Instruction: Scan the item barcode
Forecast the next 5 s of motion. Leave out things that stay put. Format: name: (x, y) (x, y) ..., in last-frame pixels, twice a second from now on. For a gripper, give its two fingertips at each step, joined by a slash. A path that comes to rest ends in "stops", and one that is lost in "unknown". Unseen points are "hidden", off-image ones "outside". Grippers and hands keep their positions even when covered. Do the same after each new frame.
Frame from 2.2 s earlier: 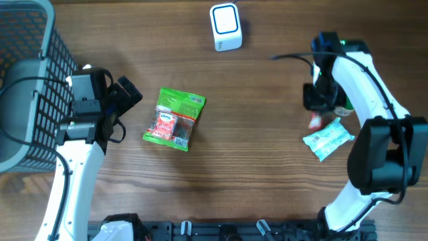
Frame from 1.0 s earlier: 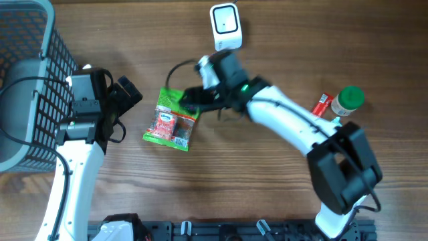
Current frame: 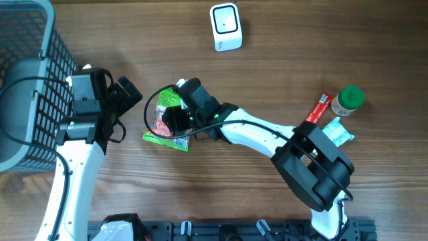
small red tissue pack: (164, 124) (163, 123) (175, 120) (205, 117) hidden hidden hidden hidden (251, 124) stops
robot's right gripper: (163, 119)/(179, 115) (164, 122)/(177, 121) (168, 123)/(172, 123) (193, 108)/(199, 107) (251, 115)/(256, 113) (246, 121)/(257, 116) (246, 119)/(259, 114) (238, 123)/(259, 115) (235, 126)/(263, 115) (242, 124)/(257, 118) (245, 125)/(254, 122)

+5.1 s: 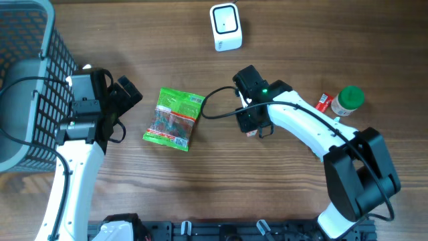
small red tissue pack: (251, 124) hidden hidden hidden (249, 120) (249, 120) (249, 120) (249, 119) (256, 108) hidden hidden
robot's right gripper: (245, 124)/(253, 121) (265, 120)/(272, 118) (262, 118)/(271, 117) (253, 117)/(262, 116) (239, 116)/(258, 115) (256, 103)/(272, 105) (254, 116)/(266, 117) (253, 119)/(255, 119) (258, 112)/(258, 112) (285, 60)/(287, 60) (279, 21)/(280, 21)

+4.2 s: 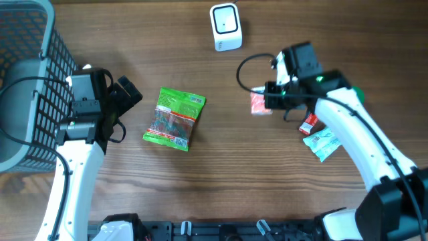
small red tissue pack: (261, 101) hidden hidden hidden (233, 15) hidden hidden (285, 94) (294, 119) (296, 123) (298, 123)
robot's right gripper: (268, 97)/(269, 97) (293, 31)/(294, 31) (259, 18)/(260, 18) (236, 16)/(237, 16) (233, 13)/(233, 12) (231, 17)/(232, 17) (267, 23)/(269, 23) (289, 92)/(289, 92) (293, 114)/(311, 114) (281, 98)/(281, 98) (289, 122)/(289, 122)

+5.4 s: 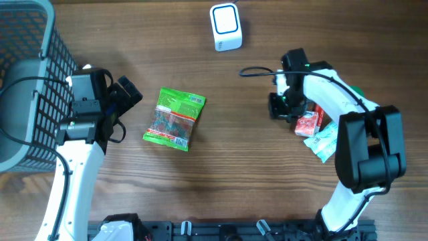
green snack bag: (175, 118) (175, 118) (175, 118) (175, 118) (183, 127) (194, 142) (194, 142) (195, 142) (202, 140) (208, 139) (206, 139)
robot's left gripper: (104, 107)/(131, 87) (104, 106)/(131, 86) (113, 105)/(129, 93) (147, 103)/(147, 103) (158, 105)/(158, 105) (197, 116)/(197, 116) (164, 125)/(164, 125) (165, 146)/(165, 146) (174, 144)/(174, 144) (180, 143)/(180, 143) (180, 143)/(181, 143)
robot's right gripper: (268, 117)/(274, 117) (230, 105)/(249, 106) (230, 106)/(251, 106) (231, 106)/(252, 107) (231, 107)/(252, 107) (231, 107)/(252, 107) (231, 107)/(252, 108) (231, 108)/(253, 109) (233, 116)/(252, 119) (224, 127)/(241, 130) (201, 136)/(216, 137)

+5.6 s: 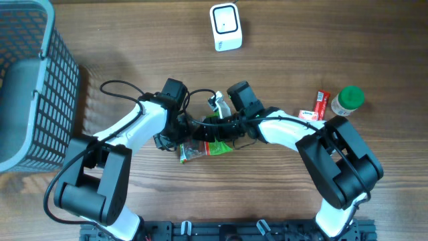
green snack bag: (204, 139) (201, 137) (201, 136) (200, 136) (206, 136) (229, 128) (222, 120) (241, 106) (236, 70) (232, 34) (227, 6)
robot's left gripper: (181, 143)/(181, 143) (182, 139)/(182, 139) (183, 137)/(183, 137) (186, 137)/(186, 137) (163, 110)/(167, 109) (105, 100)/(130, 81) (104, 104)/(130, 83) stops
robot's right gripper: (193, 137)/(203, 137) (197, 137)/(199, 137) (195, 136)/(199, 136) (194, 137)/(195, 137) (204, 141)/(204, 141) (221, 134)/(221, 134) (221, 127)/(221, 126) (235, 109)/(236, 109) (244, 53)/(244, 52) (230, 19)/(230, 18) outside

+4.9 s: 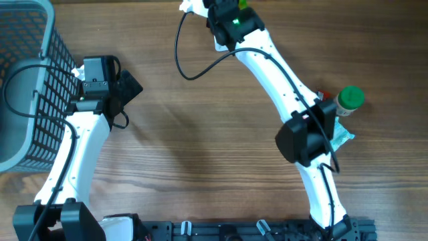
small red tissue pack: hidden hidden hidden hidden (306, 124) (306, 124) (306, 124) (306, 124) (307, 124) (313, 128) (319, 131)
green snack bag: (229, 5) (223, 9) (223, 11) (223, 14) (264, 32) (293, 75) (295, 109) (295, 112) (298, 110) (303, 112) (308, 115)
teal wipes packet: (329, 139) (329, 139) (329, 139) (329, 139) (329, 139) (329, 139) (329, 139) (329, 139) (330, 140) (335, 141) (340, 143)
robot's right gripper: outside (221, 9)/(221, 8) (220, 0)/outside (221, 6)/(221, 6) (241, 2)/(242, 2) (291, 72)/(291, 71) (286, 117)/(297, 114) (291, 92)/(320, 84) (267, 89)/(277, 89) (281, 114)/(291, 114) (265, 97)/(294, 96)

